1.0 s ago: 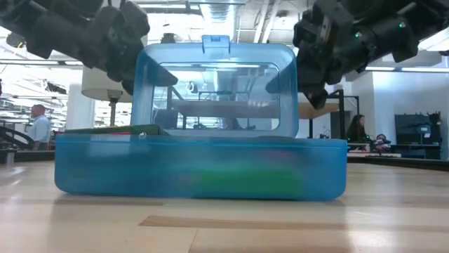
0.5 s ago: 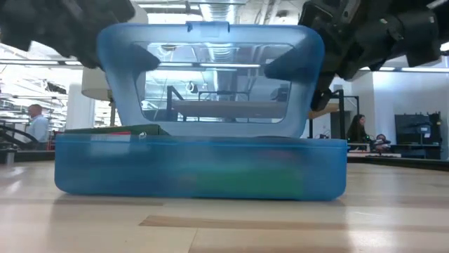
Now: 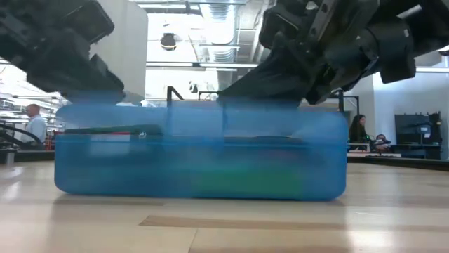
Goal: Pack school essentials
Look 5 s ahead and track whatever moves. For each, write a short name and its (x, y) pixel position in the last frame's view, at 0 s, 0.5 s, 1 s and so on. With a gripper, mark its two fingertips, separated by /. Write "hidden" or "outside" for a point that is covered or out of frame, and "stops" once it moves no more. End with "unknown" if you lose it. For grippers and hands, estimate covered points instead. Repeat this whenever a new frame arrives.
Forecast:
translucent blue pencil box: (202, 151) (203, 155) (204, 159) (235, 156) (227, 159) (222, 158) (231, 157) (239, 155) stops
robot's left gripper: (126, 99)/(126, 99) (121, 129)/(121, 129) (125, 128)/(125, 128) (128, 67)/(128, 67) (126, 5)/(126, 5) (127, 1)/(127, 1) outside outside outside (107, 4)/(107, 4) (110, 36)/(110, 36)
robot's right gripper: (222, 98)/(222, 99) (233, 132)/(233, 132) (243, 167)/(243, 168) (243, 85)/(243, 86) (277, 143)/(276, 144) (262, 158)/(262, 158) (254, 21)/(253, 22) (271, 7)/(270, 7) (319, 2)/(318, 3) (336, 2)/(336, 2) (343, 41)/(342, 41)

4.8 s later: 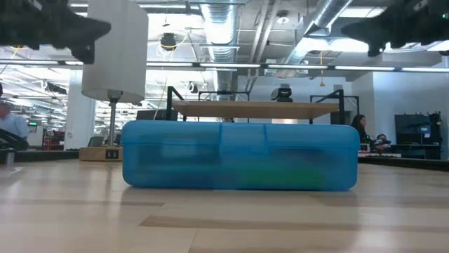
robot's left gripper: (109, 26)/(109, 26) (109, 36)/(109, 36) (106, 42)/(106, 42) (101, 24)/(101, 24) (100, 44)/(100, 44) (108, 47)/(108, 47) (117, 60)/(117, 60) stops
robot's right gripper: (342, 28)/(341, 28) (344, 52)/(344, 52) (347, 62)/(346, 62) (347, 62)/(346, 63) (347, 62)/(346, 63) (347, 62)/(346, 63) (349, 68)/(348, 69) stops

